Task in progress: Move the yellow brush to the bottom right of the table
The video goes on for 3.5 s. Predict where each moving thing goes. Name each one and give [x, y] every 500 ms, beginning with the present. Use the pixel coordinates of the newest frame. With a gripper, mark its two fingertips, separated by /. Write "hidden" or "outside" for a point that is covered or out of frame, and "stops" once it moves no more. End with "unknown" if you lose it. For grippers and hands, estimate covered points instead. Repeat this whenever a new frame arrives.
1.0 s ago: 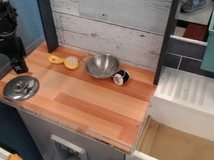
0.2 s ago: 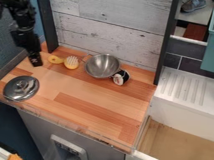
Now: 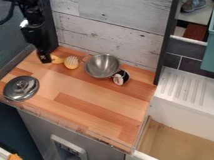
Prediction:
yellow brush: [64, 62] [64, 62] [64, 60] [61, 60] [56, 59] [63, 66] [82, 93] [94, 112]
black robot gripper: [47, 62]/[48, 50] [58, 65]/[60, 53] [65, 68]/[67, 60] [63, 68]/[64, 61] [59, 68]/[60, 61] [66, 78]/[68, 70] [84, 107]/[86, 98] [94, 129]/[97, 118]

